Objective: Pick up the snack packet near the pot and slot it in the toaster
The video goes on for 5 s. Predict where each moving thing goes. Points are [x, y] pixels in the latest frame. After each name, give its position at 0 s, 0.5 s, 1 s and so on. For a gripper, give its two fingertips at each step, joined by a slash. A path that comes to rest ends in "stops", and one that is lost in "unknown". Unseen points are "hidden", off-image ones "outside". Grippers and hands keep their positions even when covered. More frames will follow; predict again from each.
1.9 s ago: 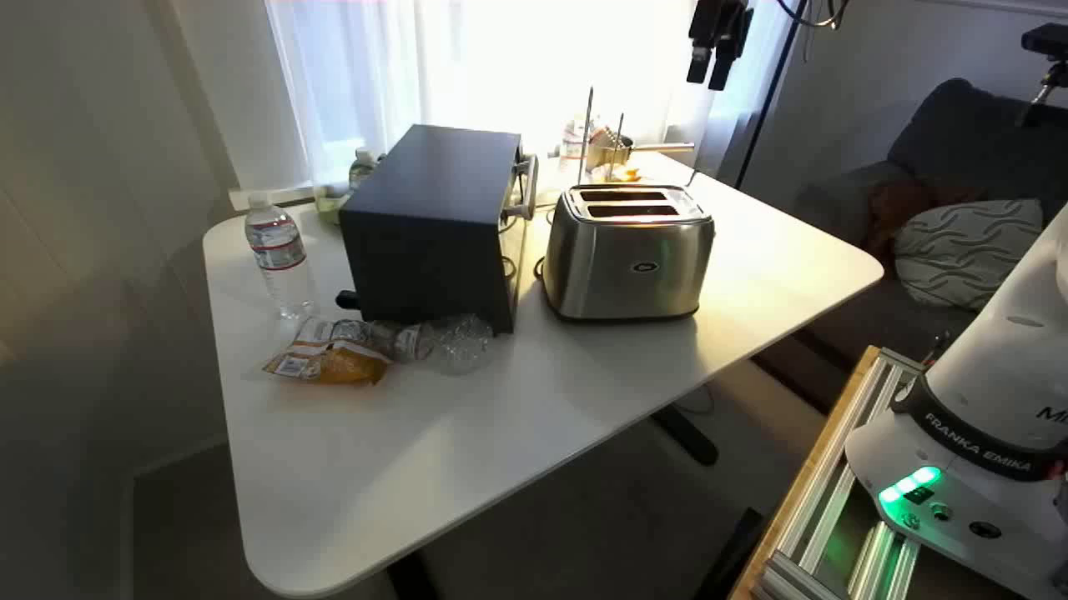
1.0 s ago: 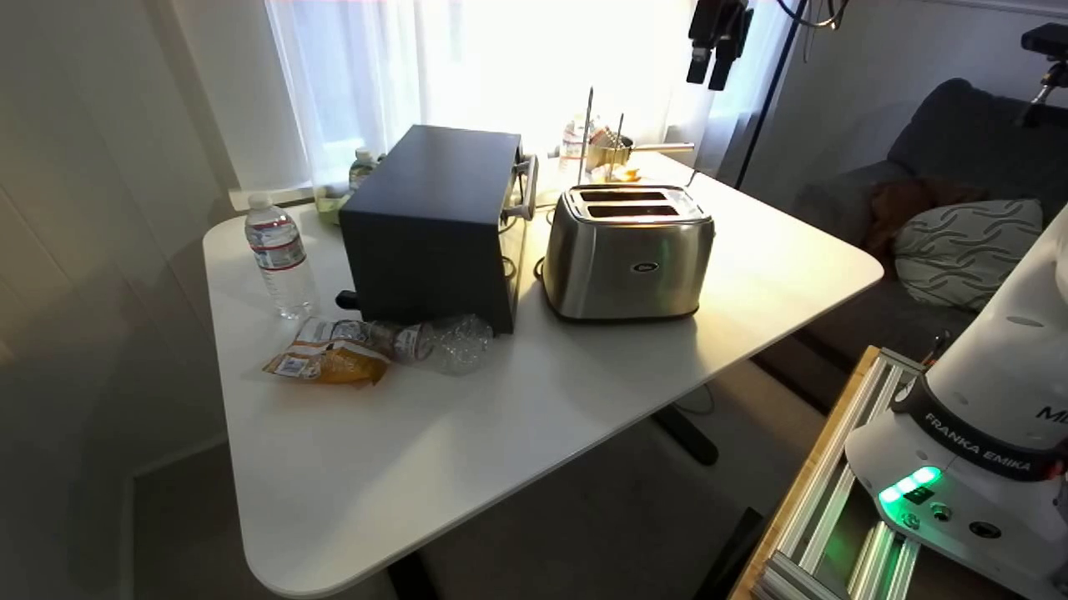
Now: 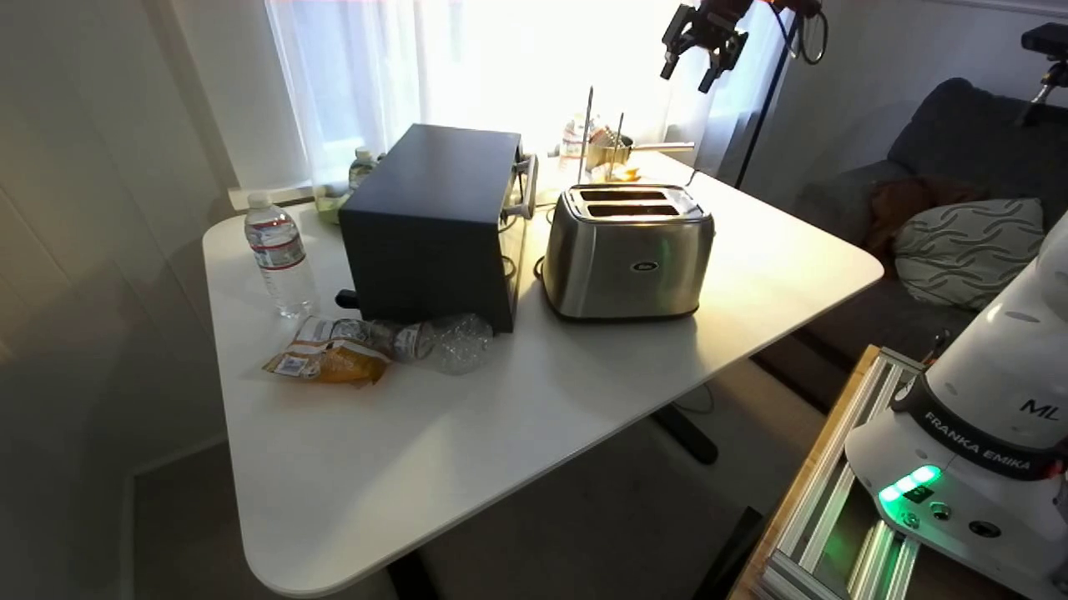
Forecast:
gripper: [703, 92]/[667, 81] [698, 126]/[663, 113] [695, 159]/[662, 144] [694, 165]/[661, 150] [687, 185]/[656, 167] [667, 188]/[642, 166] [647, 184]/[637, 173] [643, 185]/[637, 179] [641, 186]/[632, 175] [634, 186]/[631, 182] [629, 171]/[628, 169]

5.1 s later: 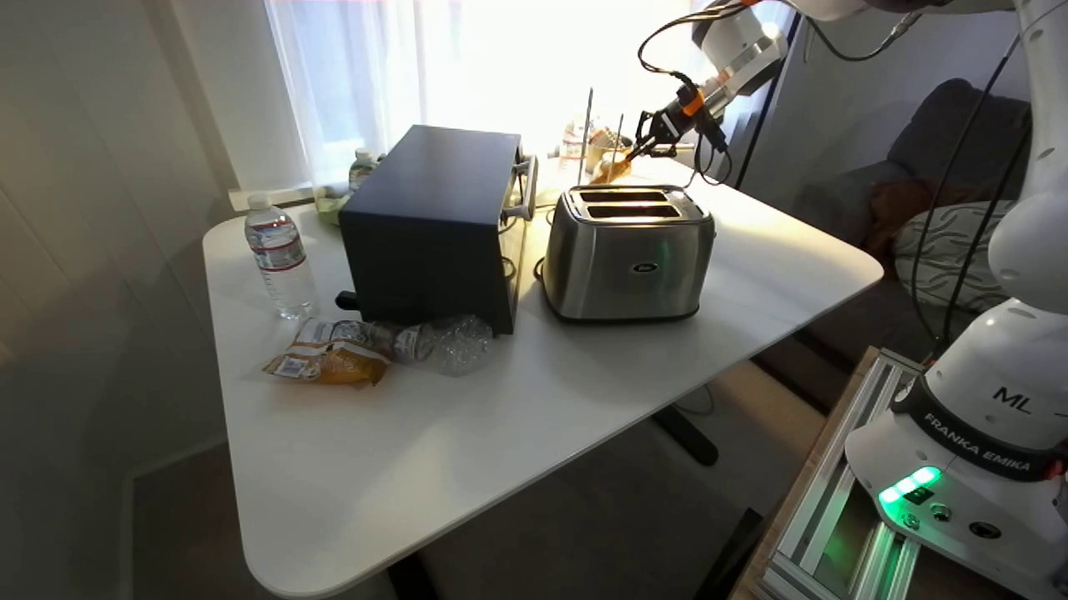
orange snack packet: [611, 170] [630, 153] [675, 139] [709, 124] [718, 115] [708, 113] [693, 124] [666, 141] [650, 154] [637, 164] [626, 173]
gripper: [629, 162]/[628, 160] [648, 139]/[648, 138] [696, 120]/[695, 120] [742, 97]/[742, 97] [752, 80]/[751, 79] [747, 82]/[747, 82] [734, 91]/[734, 90] [701, 110]/[701, 110] [672, 133]/[671, 133] [658, 146]/[658, 146] [664, 145]/[649, 137]

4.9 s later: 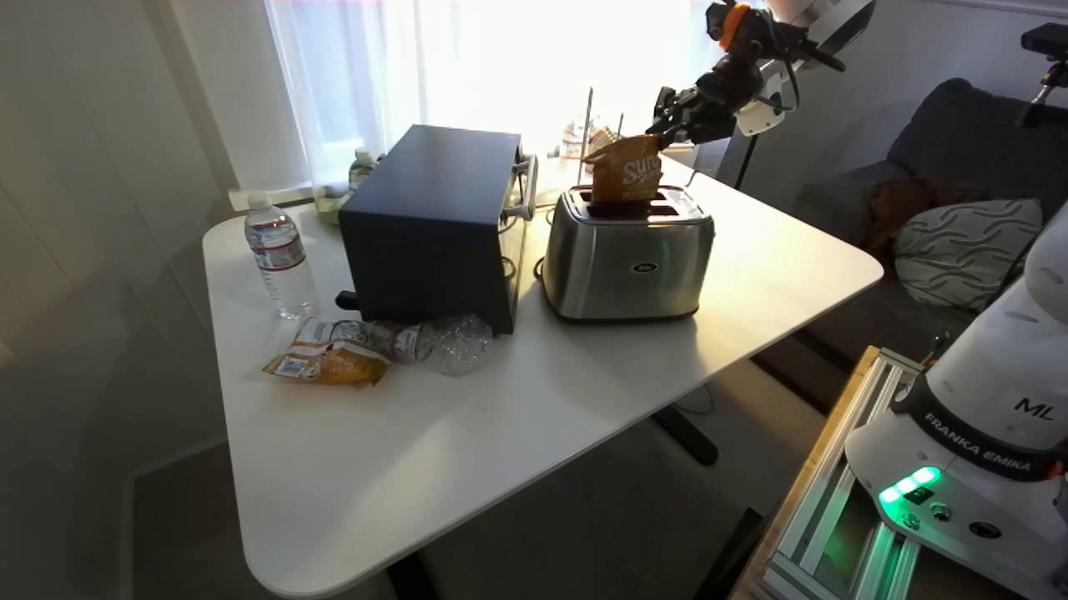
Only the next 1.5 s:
gripper: [662, 148]/[650, 142] [707, 122]/[661, 102] [773, 76]/[694, 56] [840, 5]/outside

